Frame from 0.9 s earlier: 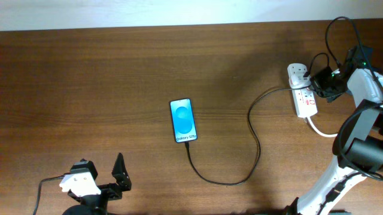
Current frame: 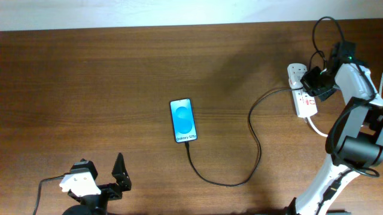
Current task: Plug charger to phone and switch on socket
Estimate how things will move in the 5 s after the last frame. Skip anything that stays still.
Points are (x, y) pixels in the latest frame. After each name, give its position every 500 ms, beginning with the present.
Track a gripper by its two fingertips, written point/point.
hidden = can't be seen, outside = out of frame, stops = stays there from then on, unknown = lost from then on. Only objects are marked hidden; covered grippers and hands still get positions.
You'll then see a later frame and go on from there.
robot's right gripper: (303, 89)/(303, 89) (313, 87)/(313, 87) (308, 85)/(308, 85) (307, 87)/(307, 87) (308, 85)/(308, 85) (307, 85)/(307, 85) (297, 101)/(297, 101) (333, 148)/(349, 155) outside (267, 133)/(300, 123) (267, 131)/(299, 126)

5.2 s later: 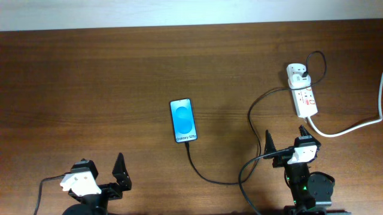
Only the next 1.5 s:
robot's left gripper: (86, 160)/(120, 154) (87, 140)/(119, 133) (103, 134)/(136, 137) (103, 134)/(136, 137)

